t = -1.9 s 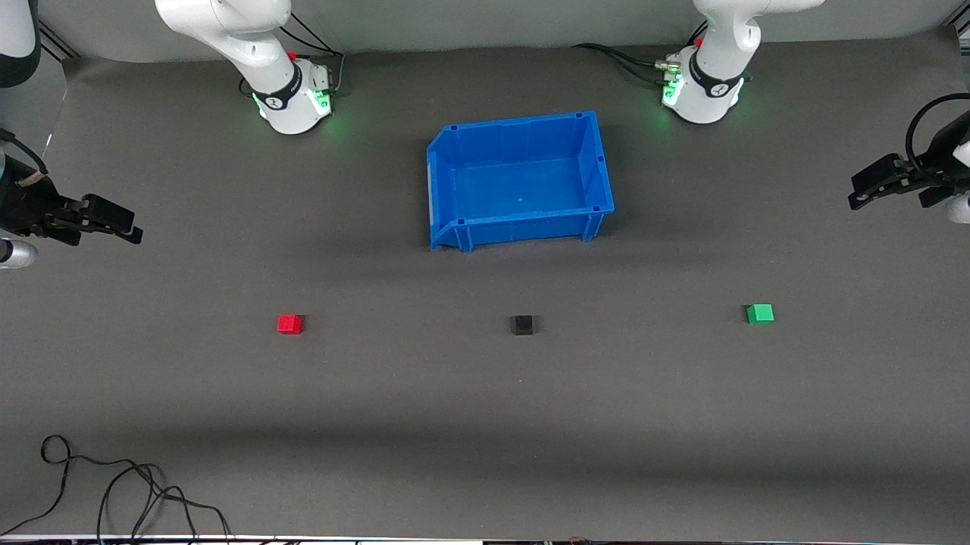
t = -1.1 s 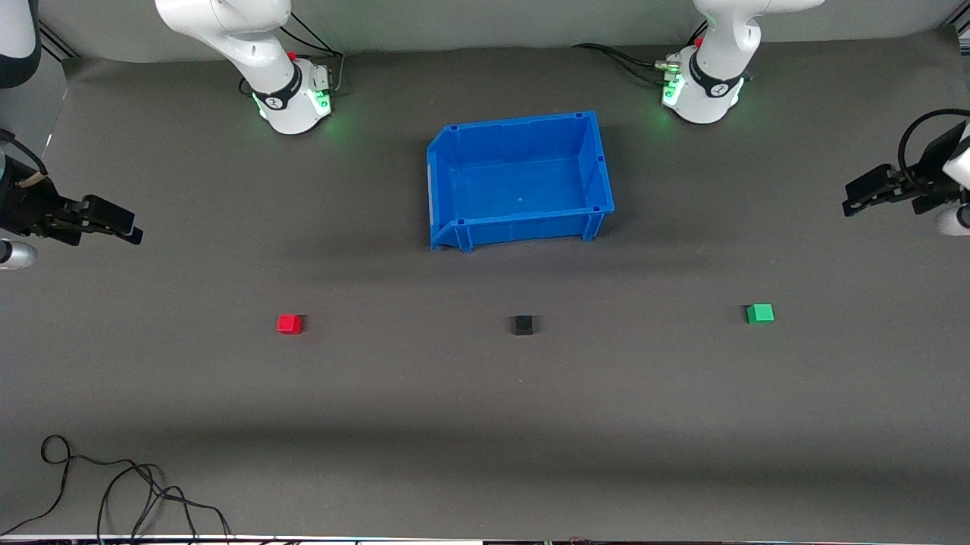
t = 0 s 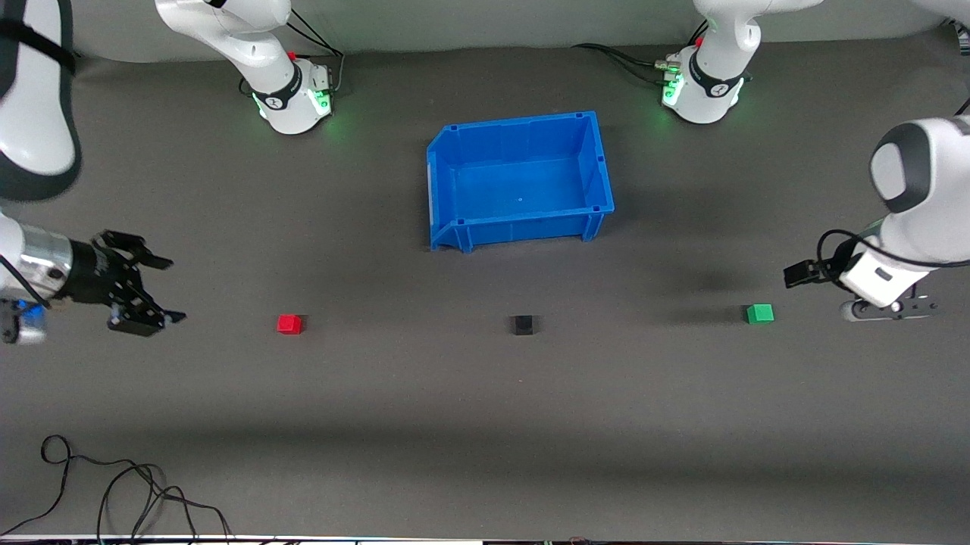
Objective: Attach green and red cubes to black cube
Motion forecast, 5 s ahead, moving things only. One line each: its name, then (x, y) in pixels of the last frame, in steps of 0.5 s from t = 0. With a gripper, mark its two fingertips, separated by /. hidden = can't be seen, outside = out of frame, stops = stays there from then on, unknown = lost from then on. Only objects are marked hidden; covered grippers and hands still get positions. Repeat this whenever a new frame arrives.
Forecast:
red cube: (289, 324) (289, 324) (289, 324) (289, 324) (289, 324) (289, 325) (303, 329) (350, 330) (401, 330) (460, 329) (493, 328)
green cube: (759, 313) (759, 313) (759, 313) (759, 313) (759, 313) (762, 317) (742, 318) (701, 319) (653, 322) (592, 327) (564, 325)
robot's left gripper: (790, 283)/(839, 279) (763, 310)/(804, 307) (749, 323)/(785, 321) (743, 322)/(777, 320) (748, 321)/(768, 321) (752, 326)/(769, 325) (733, 331)/(749, 326) (695, 336)/(708, 326) (643, 323)/(652, 307) (591, 338)/(592, 321) (569, 337)/(567, 320)
robot's right gripper: (168, 266)/(179, 315) (230, 306)/(233, 350) (266, 316)/(264, 357) (282, 310)/(279, 350) (286, 308)/(284, 346) (291, 317)/(289, 338) (291, 324)/(290, 341) (332, 329)/(332, 347) (408, 323)/(407, 341) (470, 323)/(468, 341) (498, 323)/(496, 340)

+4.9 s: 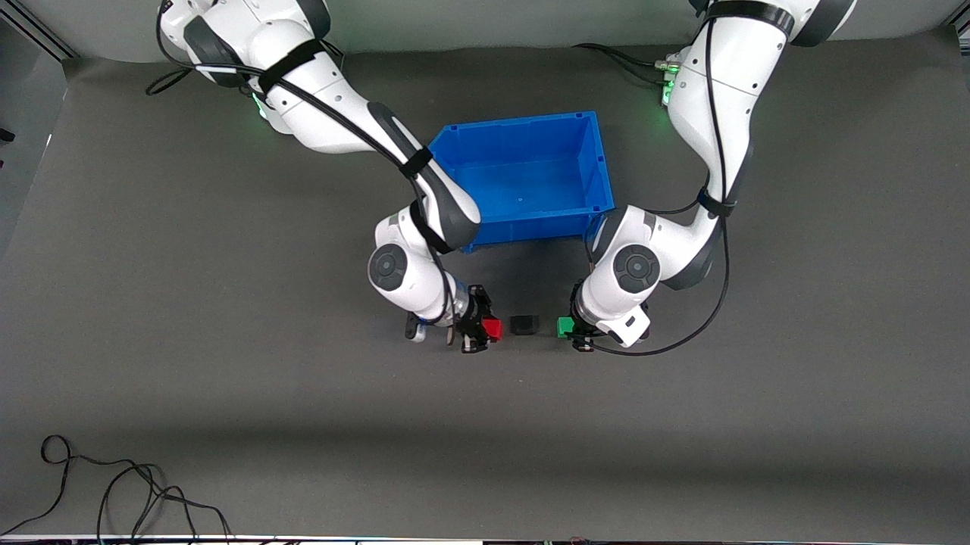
red cube: (491, 329) (506, 325) stops
green cube: (567, 327) (547, 317) (546, 320) stops
robot's left gripper: (571, 338)/(570, 321) (551, 326)/(550, 310) (550, 331)/(549, 315) (549, 336)/(547, 319) (552, 344)/(550, 311) (590, 346)/(593, 305) (686, 327)/(702, 284) (776, 279)/(809, 241) (821, 242)/(875, 223) (842, 219)/(909, 218) (842, 217)/(910, 220)
robot's right gripper: (494, 323)/(492, 340) (509, 320)/(507, 336) (509, 320)/(508, 337) (513, 316)/(512, 334) (502, 315)/(500, 354) (460, 325)/(460, 368) (342, 301)/(360, 345) (215, 261)/(250, 296) (137, 236)/(185, 253) (82, 235)/(136, 242) (79, 231)/(137, 233)

